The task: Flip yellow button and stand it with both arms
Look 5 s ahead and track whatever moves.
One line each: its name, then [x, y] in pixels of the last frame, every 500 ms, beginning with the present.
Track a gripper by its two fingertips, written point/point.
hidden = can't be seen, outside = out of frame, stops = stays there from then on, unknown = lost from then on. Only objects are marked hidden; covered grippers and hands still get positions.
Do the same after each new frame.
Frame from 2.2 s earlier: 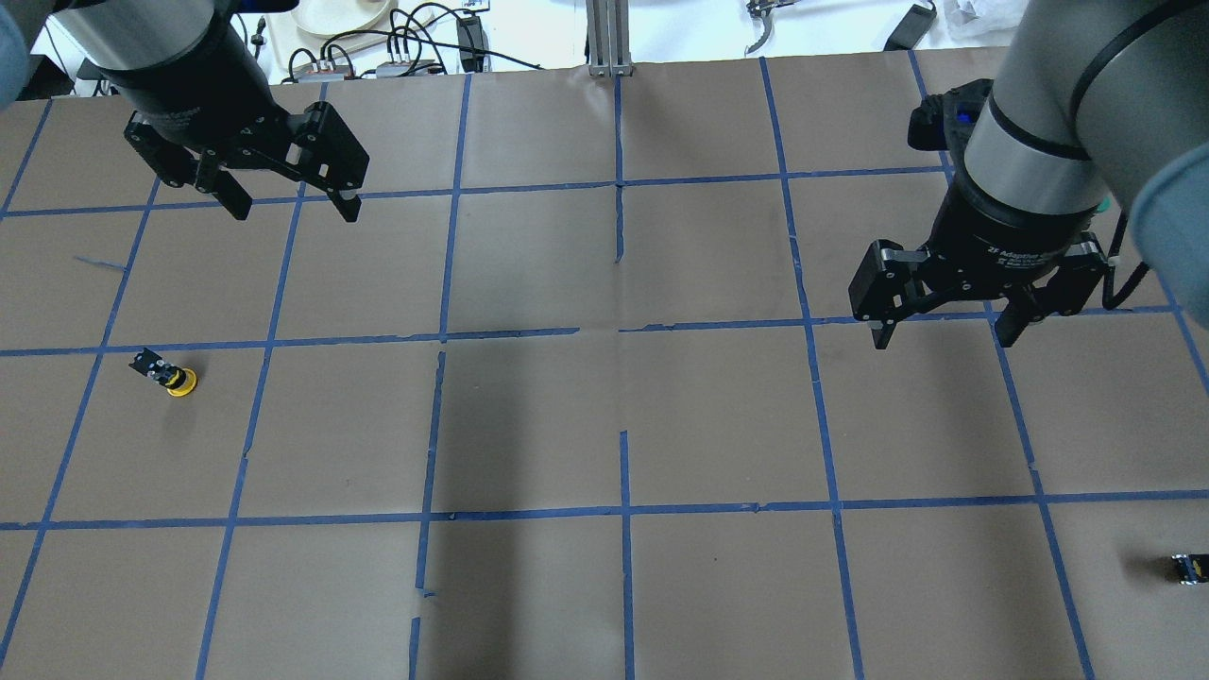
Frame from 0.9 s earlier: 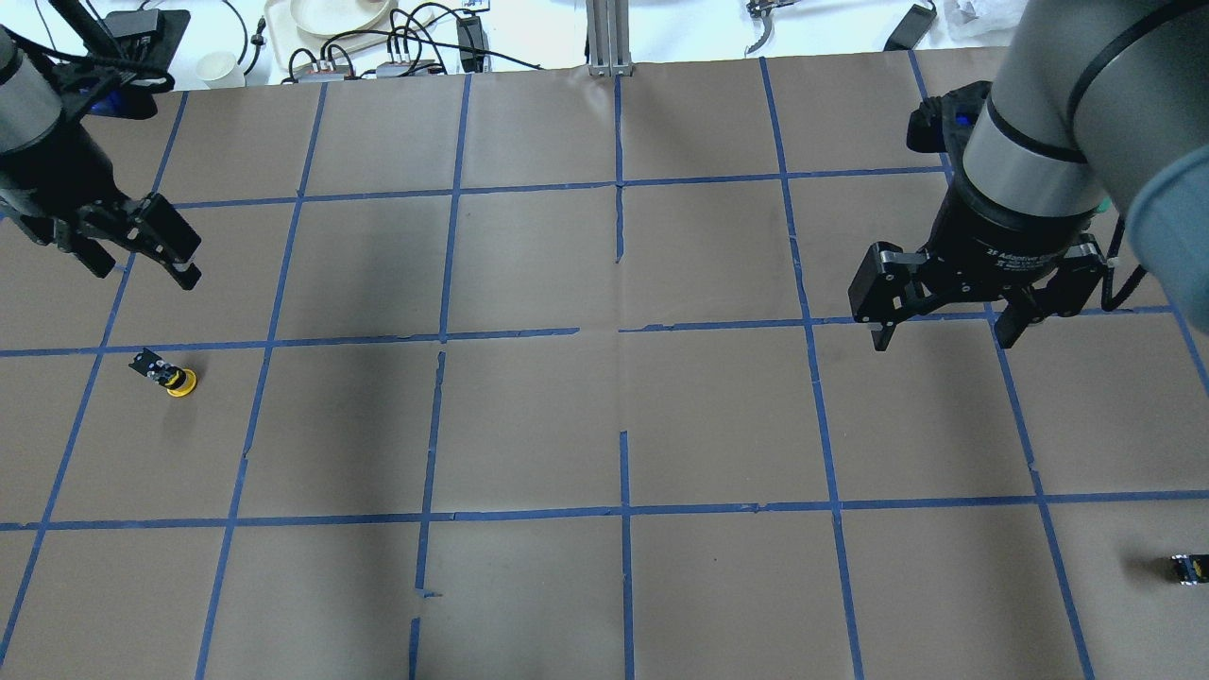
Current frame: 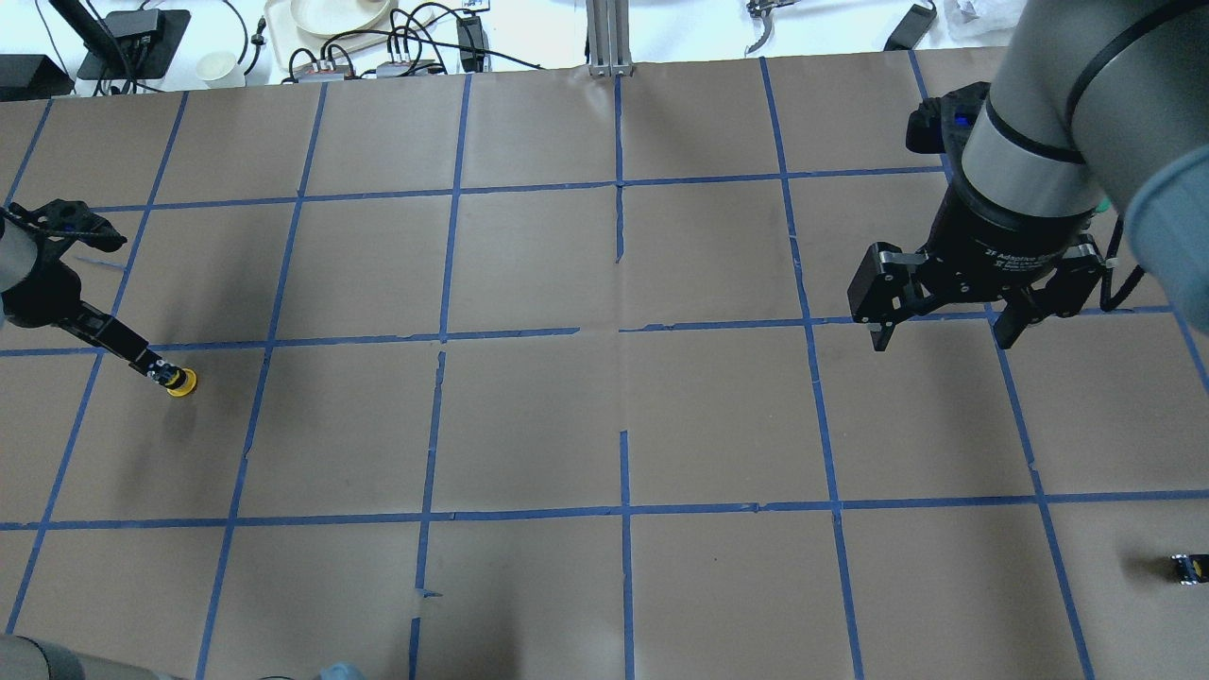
yellow push button: [164, 374] [164, 374] [164, 374] [164, 370] [195, 349] [320, 307] [464, 256] [564, 203] [601, 201] [626, 215] [631, 216]
robot's left gripper: [90, 334]/[144, 360] [121, 340]/[169, 367] [130, 345]/[175, 370] [145, 354]/[169, 367] [163, 329]/[183, 342] [285, 306]/[301, 314] [454, 250]/[470, 243] [547, 209]/[556, 186] [589, 208]/[589, 180] [615, 222]/[614, 196] [617, 223]/[616, 197]
robot's right gripper: [882, 341]/[995, 340] [881, 341]/[995, 341] [882, 340]/[995, 340] [882, 343]/[995, 343] [879, 355]/[991, 355] [876, 358]/[987, 358] [784, 331]/[885, 362] [730, 276]/[814, 341] [711, 202]/[772, 299] [680, 151]/[723, 265] [669, 165]/[704, 276]

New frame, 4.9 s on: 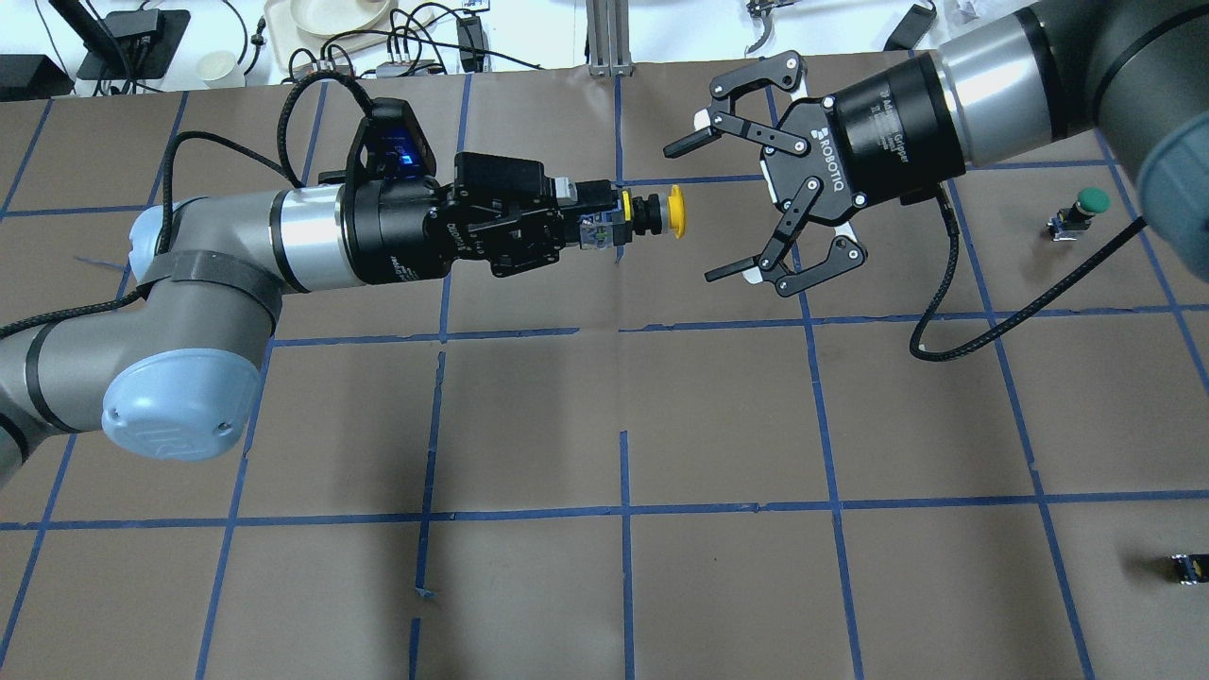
yellow push button: [631, 217] [631, 213] [631, 213] [631, 213] [631, 213] [632, 213] [639, 208] [667, 211] [731, 245] [829, 306] [983, 334]
robot's left gripper: [617, 223]/[616, 197] [617, 220]/[616, 194] [617, 219]/[616, 193] [617, 220]/[616, 194] [617, 220]/[616, 194] [617, 222]/[617, 196] [615, 228]/[616, 197] [594, 244]/[602, 194] [498, 260]/[532, 222] [389, 280]/[455, 260] [262, 245]/[356, 252]
robot's right gripper: [669, 158]/[706, 270] [664, 169]/[695, 279] [654, 160]/[678, 270] [650, 162]/[670, 263] [649, 164]/[666, 256] [646, 188]/[654, 236] [647, 186]/[656, 234] [678, 172]/[687, 221] [739, 221]/[757, 264] [821, 275]/[853, 305] [972, 308]/[1007, 315]

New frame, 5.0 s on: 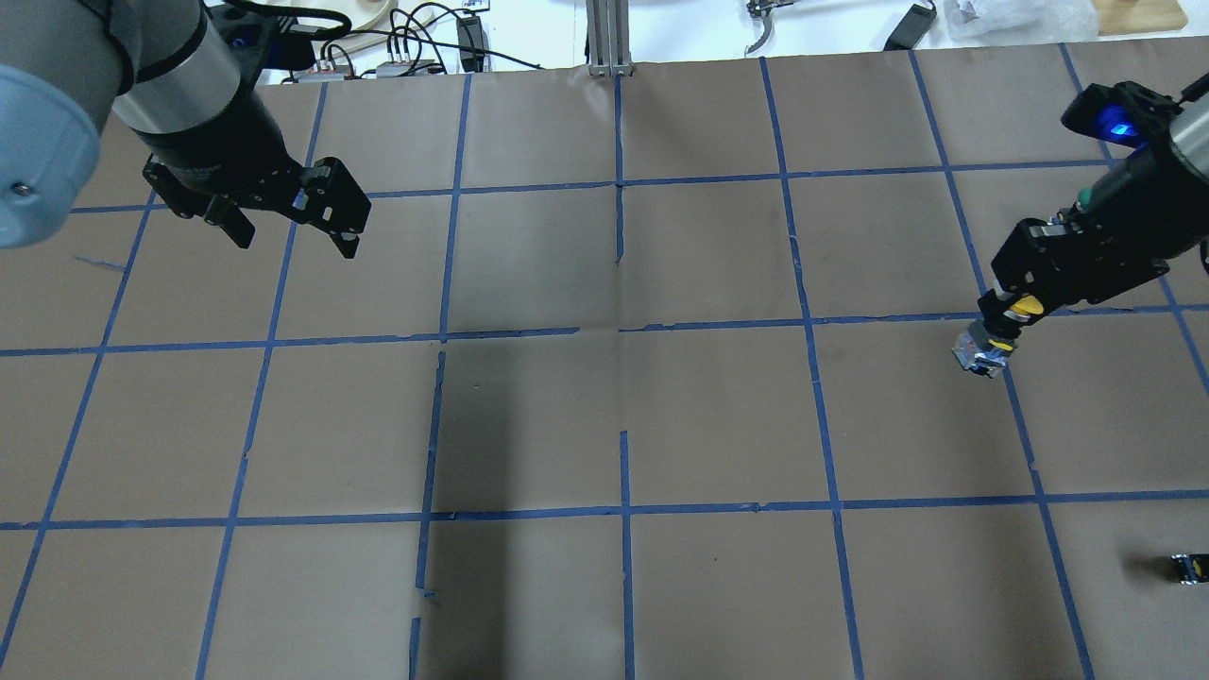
yellow push button: [995, 336] [1073, 358] [1101, 340] [1112, 337] [1124, 356] [1127, 374] [1128, 381] stops
robot's left gripper: [257, 242]/[352, 250] [229, 206]/[331, 223] [247, 198]/[348, 206] [223, 195]/[328, 194] stops
robot's right gripper: [982, 312]/[1016, 317] [1072, 348]/[1095, 333] [1103, 335]/[1116, 311] [1112, 342]/[1120, 316] [1125, 358]/[1131, 333] [1129, 379]/[1133, 353] [1130, 385]/[1131, 358] [1134, 396]/[1136, 350] [1143, 381]/[1157, 334] [1104, 304]/[1158, 273] [990, 278]/[1082, 272]

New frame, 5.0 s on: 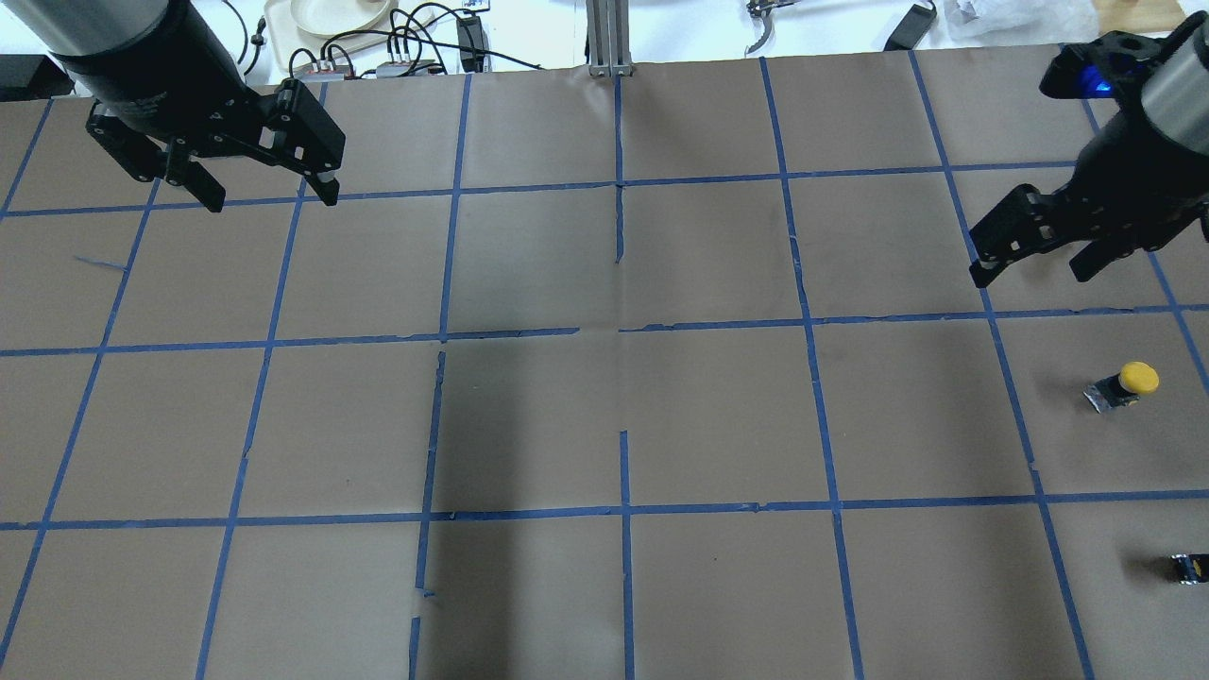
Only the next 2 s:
robot's right gripper: [981, 278]/[1074, 273] [865, 277]/[978, 285] [827, 306]/[944, 304] [887, 305]/[1005, 310] [899, 304]/[1018, 312]

